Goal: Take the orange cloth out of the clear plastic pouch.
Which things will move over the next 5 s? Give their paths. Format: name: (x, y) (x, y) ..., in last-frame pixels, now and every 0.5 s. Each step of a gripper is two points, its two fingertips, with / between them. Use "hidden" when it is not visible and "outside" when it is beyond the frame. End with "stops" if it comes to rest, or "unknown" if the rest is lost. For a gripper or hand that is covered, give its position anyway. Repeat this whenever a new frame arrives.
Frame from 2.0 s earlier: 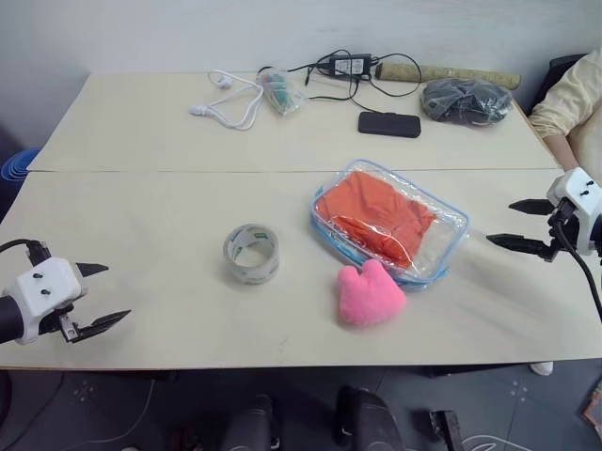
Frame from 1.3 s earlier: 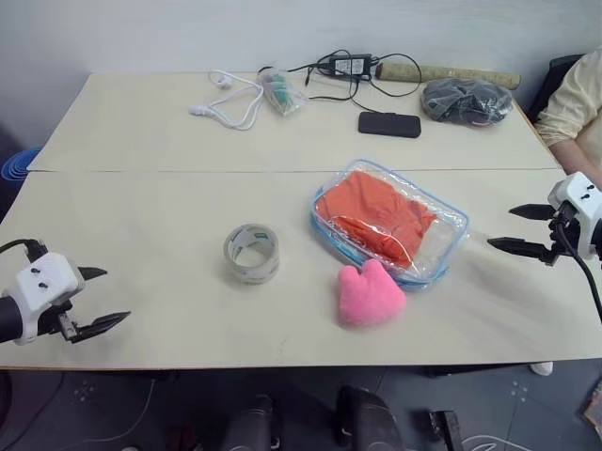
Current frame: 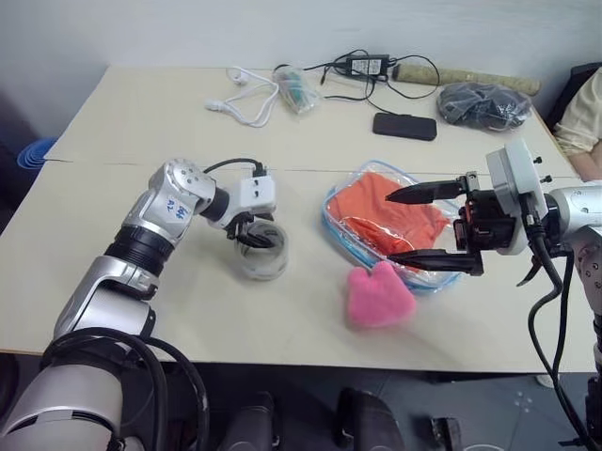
roll of clear tape: (262, 250) (225, 255) (74, 279) (31, 287) (35, 286) (34, 285) (34, 285) (27, 292) (30, 290) stops
clear plastic pouch with blue trim: (403, 227) (394, 225) (392, 225) (396, 225) (401, 227) (404, 227) (406, 227) (400, 223) (351, 224) (321, 225) (316, 226)
orange cloth: (389, 220) (380, 218) (378, 217) (382, 218) (387, 220) (390, 220) (392, 220) (384, 218) (339, 222) (310, 225) (305, 225)
left gripper: (274, 220)/(275, 245) (232, 232)/(235, 241) (64, 267)/(65, 271) (78, 243)/(81, 263) (191, 178)/(197, 225) (293, 188)/(287, 228) (336, 207)/(329, 234) (347, 221)/(344, 231) (306, 234)/(306, 240) (273, 235)/(279, 256) (228, 241)/(254, 277)
right gripper: (385, 198)/(387, 257) (370, 200)/(371, 257) (342, 198)/(347, 253) (362, 200)/(364, 252) (411, 207)/(402, 253) (457, 219)/(438, 263) (482, 225)/(456, 268) (480, 225)/(453, 269) (451, 224)/(434, 269) (425, 227)/(417, 273) (418, 248)/(415, 294)

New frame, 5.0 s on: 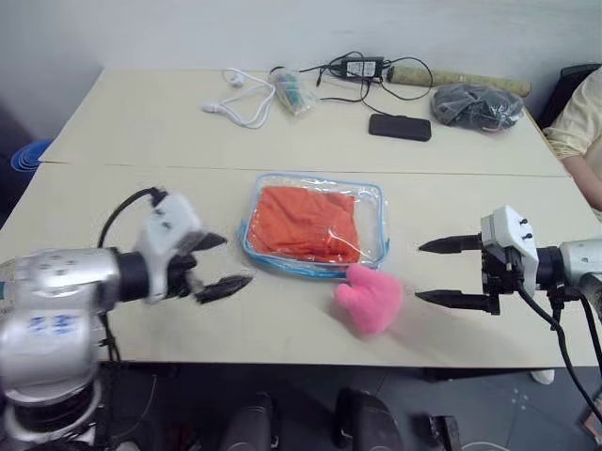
roll of clear tape: (32, 288) hidden hidden (30, 291) (27, 294) (29, 291) (26, 294) stops
pink plush toy: (372, 299) (358, 304) (319, 301) (322, 302) (326, 306) (301, 300) (257, 290) (213, 279) (209, 279) (211, 284) (220, 285)
left gripper: (228, 241)/(254, 277) (246, 262)/(248, 318) (260, 255)/(262, 309) (299, 266)/(296, 316) (335, 282)/(324, 328) (310, 282)/(306, 314) (263, 273)/(265, 298) (216, 264)/(224, 282) (171, 233)/(190, 269) (254, 226)/(255, 270) (289, 234)/(288, 256)
right gripper: (418, 248)/(415, 294) (371, 289)/(366, 316) (337, 288)/(326, 306) (339, 272)/(333, 309) (359, 240)/(360, 281) (360, 243)/(363, 272) (363, 245)/(367, 270) (367, 246)/(371, 269) (388, 238)/(386, 279) (385, 250)/(380, 298) (379, 259)/(373, 302)

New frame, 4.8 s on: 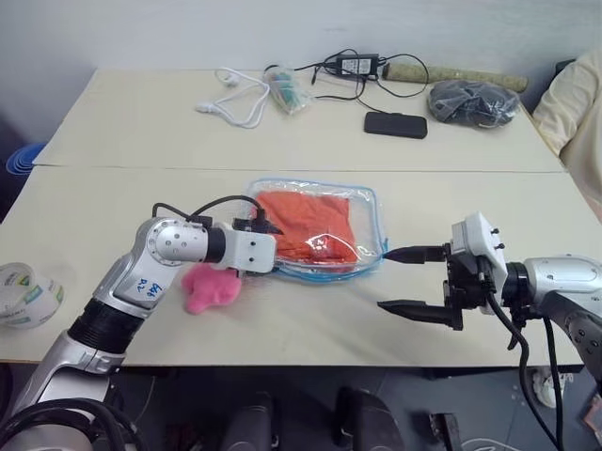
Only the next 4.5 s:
clear plastic pouch with blue trim: (311, 230) (322, 228) (327, 226) (331, 224) (330, 222) (331, 218) (324, 221) (334, 235) (334, 233) (325, 228)
orange cloth: (300, 228) (312, 227) (316, 226) (317, 223) (322, 221) (335, 225) (436, 233) (458, 220) (457, 221) (454, 224)
pink plush toy: (211, 285) (233, 287) (242, 282) (242, 287) (248, 290) (263, 289) (267, 294) (265, 300) stops
left gripper: (284, 234)/(279, 268) (296, 233)/(300, 239) (307, 228)/(310, 234) (317, 230)/(321, 235) (325, 215)/(329, 221) (323, 211)/(328, 216) (307, 241)/(310, 245) (304, 253)/(306, 257) (273, 230)/(287, 252) (223, 229)/(241, 268)
right gripper: (382, 256)/(377, 303) (373, 263)/(368, 299) (330, 241)/(325, 256) (318, 226)/(313, 250) (314, 227)/(311, 240) (327, 231)/(327, 234) (444, 200)/(443, 221) (457, 209)/(460, 218) (483, 231)/(475, 256) (536, 241)/(518, 276)

